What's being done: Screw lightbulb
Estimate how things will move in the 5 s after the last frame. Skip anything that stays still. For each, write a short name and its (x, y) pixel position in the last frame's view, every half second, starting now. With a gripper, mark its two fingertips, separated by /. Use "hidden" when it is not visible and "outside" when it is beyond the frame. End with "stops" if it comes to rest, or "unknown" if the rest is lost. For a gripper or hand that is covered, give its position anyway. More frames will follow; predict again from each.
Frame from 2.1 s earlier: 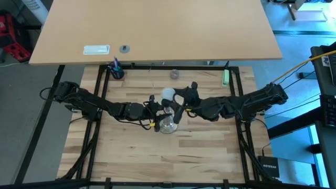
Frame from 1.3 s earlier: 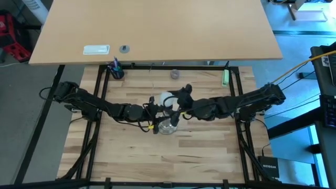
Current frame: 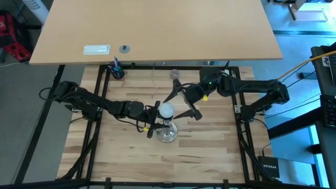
white lightbulb: (166, 111) (167, 112) (167, 107) (168, 99) (169, 92) (169, 103) (170, 114) (174, 116) (172, 104) (171, 94) (169, 92)
silver lamp stand with socket: (167, 129) (167, 129) (167, 127) (166, 119) (164, 113) (166, 123) (166, 132) (164, 134) (164, 123) (164, 114) (164, 112)
robot's left gripper: (171, 122)/(170, 127) (171, 122)/(170, 126) (171, 117)/(171, 122) (169, 105)/(171, 109) (168, 104)/(170, 108) (170, 111)/(171, 115) (171, 125)/(170, 130) (171, 126)/(170, 131) (171, 116)/(171, 121) (169, 105)/(171, 110) (168, 104)/(170, 108)
robot's right gripper: (174, 119)/(164, 103) (171, 121)/(162, 108) (167, 112)/(163, 101) (164, 97)/(166, 86) (163, 96)/(168, 86) (186, 106)/(186, 88) (176, 120)/(169, 103) (175, 128)/(166, 114) (166, 112)/(164, 99) (162, 95)/(166, 85) (162, 101)/(167, 85)

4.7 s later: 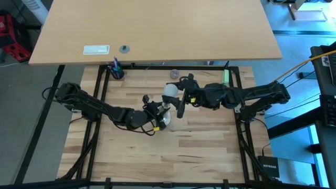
white lightbulb: (171, 92) (169, 92) (174, 104) (176, 111) (174, 106) (172, 96) (171, 95) (173, 102) (175, 107) (175, 108) (170, 93)
silver lamp stand with socket: (164, 112) (165, 113) (167, 125) (168, 132) (167, 128) (165, 118) (165, 115) (167, 123) (168, 130) (167, 131) (164, 116)
robot's left gripper: (167, 104)/(170, 108) (167, 103)/(170, 107) (173, 114)/(174, 119) (175, 124)/(174, 129) (175, 124)/(174, 129) (171, 108)/(173, 113) (167, 104)/(170, 109) (173, 117)/(173, 122) (174, 122)/(173, 127) (174, 121)/(173, 126) (168, 106)/(170, 111)
robot's right gripper: (161, 95)/(165, 85) (171, 100)/(174, 84) (188, 97)/(189, 82) (179, 122)/(171, 105) (176, 120)/(171, 108) (168, 99)/(170, 89) (165, 100)/(169, 86) (188, 110)/(186, 94) (176, 118)/(173, 101) (174, 115)/(172, 103) (164, 100)/(167, 90)

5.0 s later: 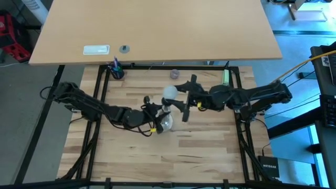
white lightbulb: (170, 93) (167, 90) (170, 104) (173, 113) (173, 107) (174, 101) (171, 95) (170, 100) (172, 118) (177, 119) (177, 119)
silver lamp stand with socket: (164, 116) (160, 112) (164, 125) (167, 134) (167, 127) (167, 121) (164, 114) (164, 117) (169, 131) (167, 137) (167, 138)
robot's left gripper: (168, 106)/(170, 111) (163, 101)/(166, 105) (167, 105)/(169, 110) (173, 127)/(172, 132) (173, 127)/(172, 132) (173, 119)/(173, 124) (167, 104)/(170, 108) (166, 103)/(169, 107) (174, 117)/(174, 123) (175, 131)/(173, 136) (175, 131)/(173, 136)
robot's right gripper: (164, 100)/(167, 90) (161, 97)/(166, 88) (182, 106)/(184, 88) (182, 121)/(178, 104) (174, 129)/(168, 110) (171, 115)/(170, 102) (162, 97)/(167, 87) (161, 102)/(167, 88) (189, 115)/(189, 98) (186, 122)/(184, 105) (180, 126)/(179, 109)

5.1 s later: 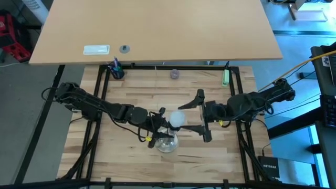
white lightbulb: (177, 119) (177, 116) (176, 111) (169, 102) (170, 104) (176, 112) (177, 114) (177, 116) (171, 107) (167, 100) (170, 103)
silver lamp stand with socket: (167, 138) (168, 135) (167, 129) (163, 115) (163, 117) (166, 125) (169, 133) (169, 135) (166, 124) (163, 115) (164, 117)
robot's left gripper: (175, 131)/(173, 136) (175, 131)/(173, 136) (174, 116)/(175, 121) (166, 104)/(169, 108) (165, 103)/(168, 108) (175, 122)/(175, 128) (175, 124)/(175, 129) (176, 126)/(175, 132) (172, 110)/(174, 115) (165, 103)/(168, 107) (166, 106)/(169, 110)
robot's right gripper: (180, 125)/(178, 108) (175, 130)/(173, 113) (171, 115)/(174, 102) (162, 104)/(169, 93) (167, 112)/(177, 95) (197, 113)/(201, 96) (185, 123)/(184, 106) (174, 126)/(173, 109) (171, 107)/(174, 96) (158, 100)/(166, 90) (172, 110)/(183, 92)

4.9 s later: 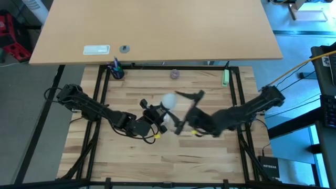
white lightbulb: (169, 101) (177, 112) (172, 105) (167, 105) stops
silver lamp stand with socket: (163, 115) (167, 124) stops
robot's left gripper: (165, 104)/(168, 108) (173, 116)/(174, 120) (173, 114)/(175, 120) (161, 114)/(163, 124) (149, 114)/(151, 124) (145, 124)/(147, 133) (146, 116)/(147, 126) (147, 111)/(149, 120) (148, 111)/(149, 121) (152, 105)/(151, 118) (165, 99)/(164, 114)
robot's right gripper: (165, 109)/(175, 92) (194, 125)/(196, 110) (188, 129)/(191, 118) (188, 135)/(190, 124) (188, 146)/(188, 134) (187, 139)/(189, 129) (183, 136)/(184, 125) (169, 124)/(171, 114) (164, 122)/(165, 116) stops

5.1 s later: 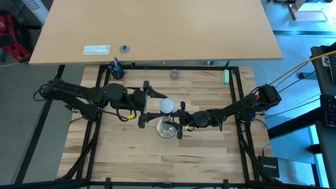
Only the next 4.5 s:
white lightbulb: (166, 106) (166, 101) (165, 96) (164, 97) (162, 97) stops
silver lamp stand with socket: (166, 124) (167, 121) (167, 118) (166, 117) (163, 117) stops
robot's left gripper: (167, 99)/(166, 115) (169, 100)/(169, 112) (166, 93)/(171, 102) (163, 93)/(168, 106) (159, 96)/(161, 109) (153, 94)/(155, 107) (143, 92)/(144, 105) (148, 97)/(147, 110) (161, 96)/(158, 109) (165, 96)/(163, 104)
robot's right gripper: (164, 121)/(165, 116) (164, 121)/(165, 116) (166, 114)/(168, 110) (166, 114)/(168, 110) (167, 113)/(167, 113) (167, 116)/(170, 107) (158, 116)/(161, 106) (157, 115)/(158, 110) stops

